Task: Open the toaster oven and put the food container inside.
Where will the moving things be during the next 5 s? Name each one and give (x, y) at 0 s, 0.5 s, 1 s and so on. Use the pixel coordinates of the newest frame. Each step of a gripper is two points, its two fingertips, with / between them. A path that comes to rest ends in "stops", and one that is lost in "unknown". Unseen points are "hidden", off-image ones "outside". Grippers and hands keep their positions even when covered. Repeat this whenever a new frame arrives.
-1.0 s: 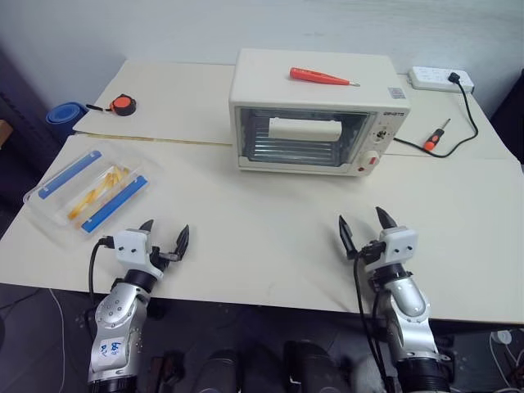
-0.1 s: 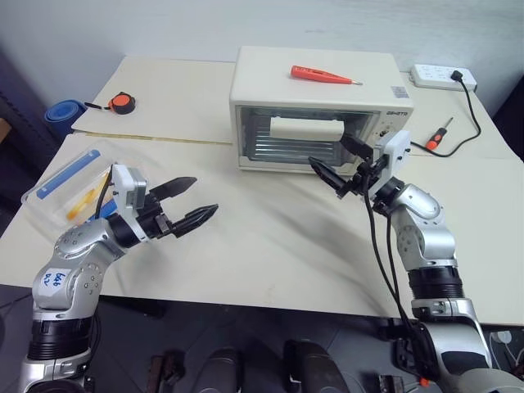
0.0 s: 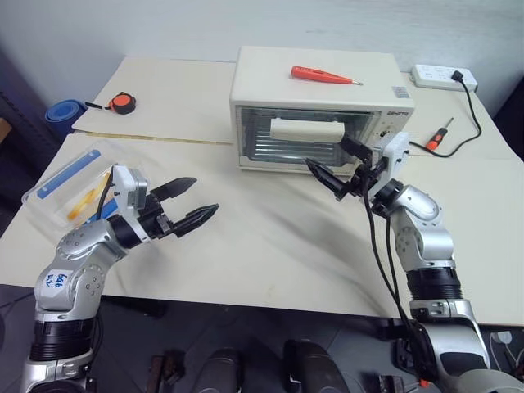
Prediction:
clear food container with blue clips: (87, 191) (90, 190) (93, 189) (86, 191) (97, 185) (87, 189) (132, 186) (213, 179) (288, 172) (301, 177) (300, 176)
glass toaster oven door with white handle: (303, 138) (301, 164) (300, 190) (293, 200) (300, 200) (294, 200) (294, 200) (298, 200) stops
left gripper: (197, 179)/(219, 205) (220, 187)/(233, 204) (243, 196)/(248, 203) (199, 205)/(210, 211) (61, 233)/(69, 239) (52, 212)/(56, 219) (104, 199)/(107, 206) (173, 182)/(176, 193) (241, 167)/(244, 179) (247, 169)/(249, 178) (217, 188)/(223, 205)
right gripper: (305, 159)/(338, 137) (328, 203)/(357, 178) (350, 248)/(376, 219) (337, 228)/(362, 195) (301, 210)/(324, 167) (293, 214)/(315, 170) (307, 224)/(329, 184) (329, 241)/(354, 206) (338, 249)/(368, 216) (336, 244)/(361, 218) (327, 250)/(337, 235)

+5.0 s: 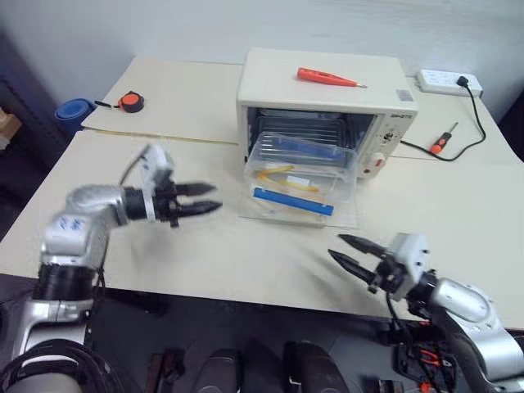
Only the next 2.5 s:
clear food container with blue clips: (300, 176) (300, 160) (300, 137) (299, 138) (293, 137) (301, 137)
glass toaster oven door with white handle: (299, 200) (299, 200) (296, 199) (295, 198) (294, 182) (305, 138)
left gripper: (217, 188)/(223, 205) (277, 189)/(279, 194) (267, 151)/(269, 155) (218, 182)/(225, 213) (208, 196)/(211, 235) (169, 206)/(185, 237)
right gripper: (327, 250)/(337, 235) (314, 193)/(315, 190) (320, 164)/(323, 160) (358, 204)/(360, 201) (339, 205)/(342, 200) (351, 195)/(359, 183)

